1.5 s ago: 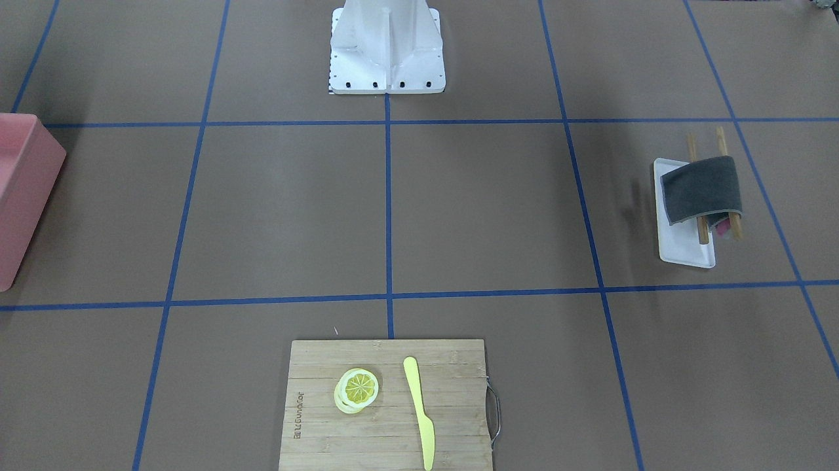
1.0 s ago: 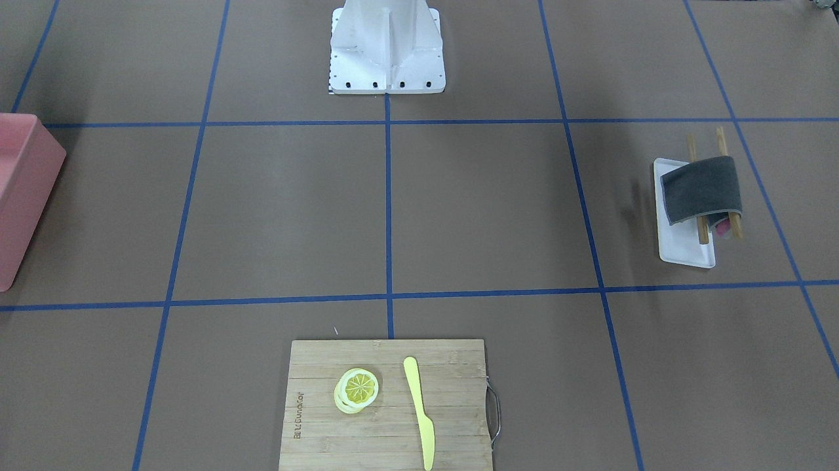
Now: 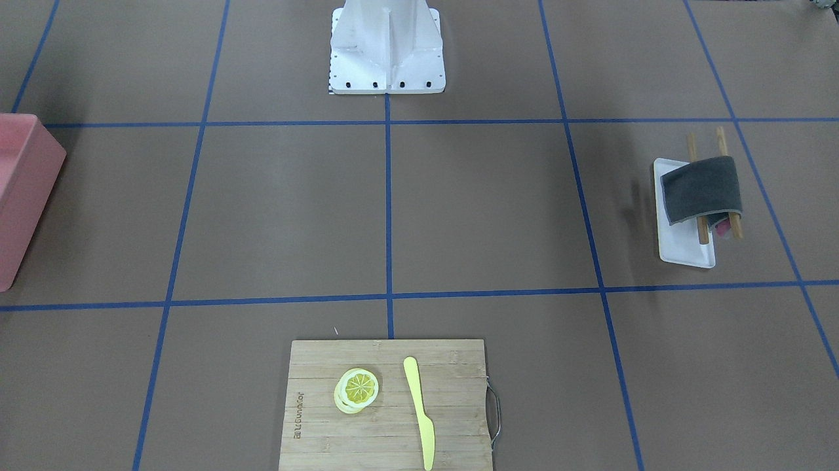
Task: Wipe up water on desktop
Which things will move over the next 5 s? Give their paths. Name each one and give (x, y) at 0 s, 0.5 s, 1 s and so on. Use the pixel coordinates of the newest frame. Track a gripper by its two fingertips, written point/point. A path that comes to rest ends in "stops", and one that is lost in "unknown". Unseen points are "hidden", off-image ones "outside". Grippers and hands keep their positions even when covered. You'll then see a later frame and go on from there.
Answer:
dark grey cloth: (703, 192) (703, 192) (703, 192) (703, 192) (703, 192) (702, 192) (700, 192) (698, 192) (698, 190) (709, 191) (724, 195)
robot's left gripper: outside outside outside outside/(804, 205) (778, 205)/(734, 191) (754, 199)/(720, 187) (736, 196)/(717, 189) (733, 196)/(720, 191) (729, 194)/(721, 191) (735, 192)/(730, 190) (749, 193)/(748, 192)

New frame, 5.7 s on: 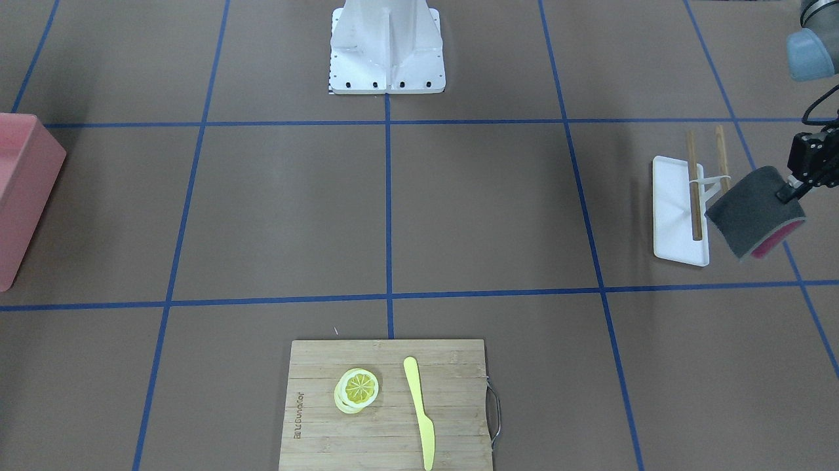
dark grey cloth: (755, 213) (672, 216) (590, 219) (507, 222) (433, 198) (378, 172) (364, 159) (349, 146) (343, 141) (346, 145) (336, 148)
robot's left gripper: (783, 201)/(781, 201) (765, 213)/(763, 212) (661, 221)/(659, 220) (528, 212)/(527, 212) (443, 191)/(441, 191) (390, 161)/(389, 161) (364, 144)/(363, 145) (356, 133)/(355, 134) (357, 130)/(356, 130) (369, 136)/(367, 136) (430, 155)/(397, 151)
robot's right gripper: outside outside (24, 139)/outside (225, 155)/(170, 181) (301, 150)/(251, 173) (332, 146)/(286, 165) (341, 143)/(298, 160) (339, 147)/(305, 161) (323, 156)/(320, 158) (318, 155)/(317, 155) (318, 151)/(317, 152)

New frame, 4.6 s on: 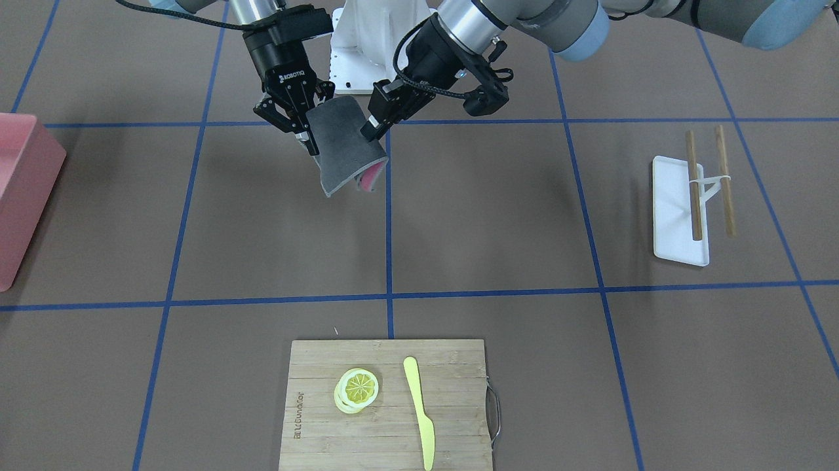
dark grey cloth: (346, 145) (334, 149) (321, 154) (293, 175) (250, 193) (184, 206) (154, 215) (193, 218) (275, 215) (358, 212) (324, 204)
robot's left gripper: (375, 138)/(371, 138) (450, 164)/(413, 160) (540, 186)/(490, 179) (671, 177)/(607, 170) outside/(809, 166) outside outside outside outside stops
robot's right gripper: (319, 153)/(317, 154) (317, 152)/(316, 152) (309, 157)/(307, 157) (279, 174)/(278, 174) (214, 199)/(212, 200) (139, 195)/(137, 195) (114, 191)/(112, 191) (206, 197)/(205, 197) (311, 188)/(310, 188) (382, 197)/(381, 197) (320, 198)/(318, 198)

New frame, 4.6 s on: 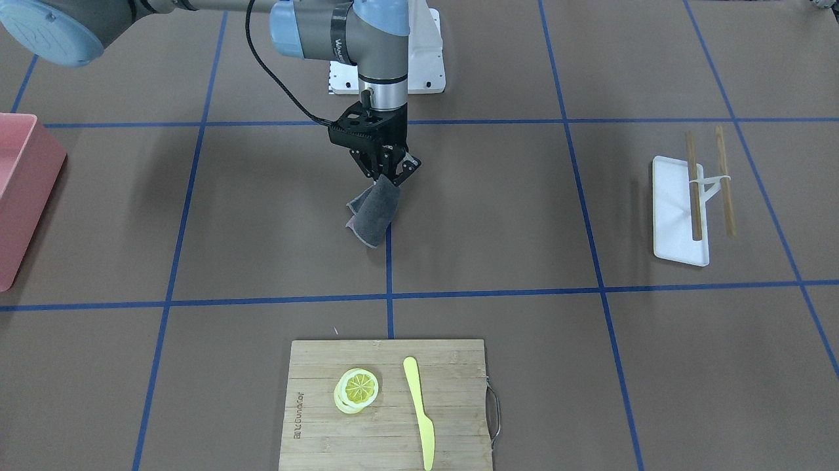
dark grey cloth: (374, 212) (313, 202) (252, 191) (191, 181) (284, 194) (322, 204) (307, 211) (226, 191) (204, 183) (257, 193) (319, 184)
robot's right gripper: (384, 199)/(382, 199) (296, 194)/(295, 194) (166, 162)/(164, 161) (161, 163)/(160, 162) (289, 190)/(288, 190) (353, 185)/(351, 184) (290, 197)/(289, 196) (173, 166)/(172, 166) (159, 162)/(157, 162) (277, 181)/(275, 180) (361, 177)/(360, 176)

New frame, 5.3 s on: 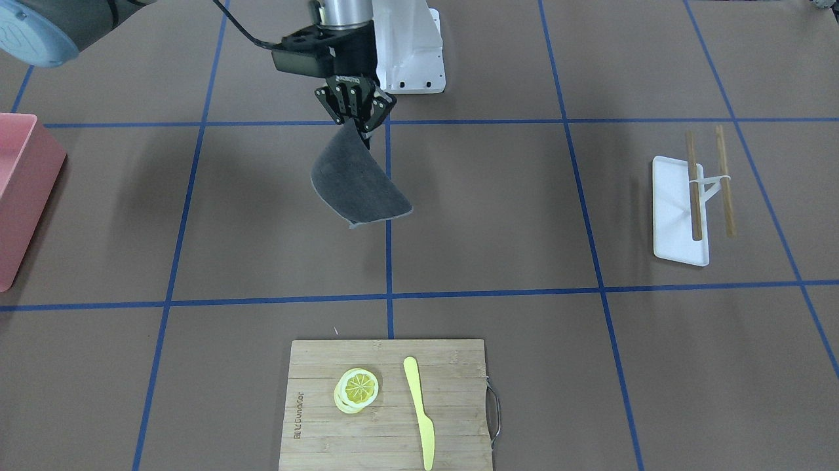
dark grey cloth: (355, 179) (220, 160) hidden hidden hidden hidden hidden hidden (1, 184) stops
robot's right gripper: (360, 153)/(359, 152) (235, 127)/(234, 127) (50, 134)/(48, 134) outside outside outside outside outside outside outside outside

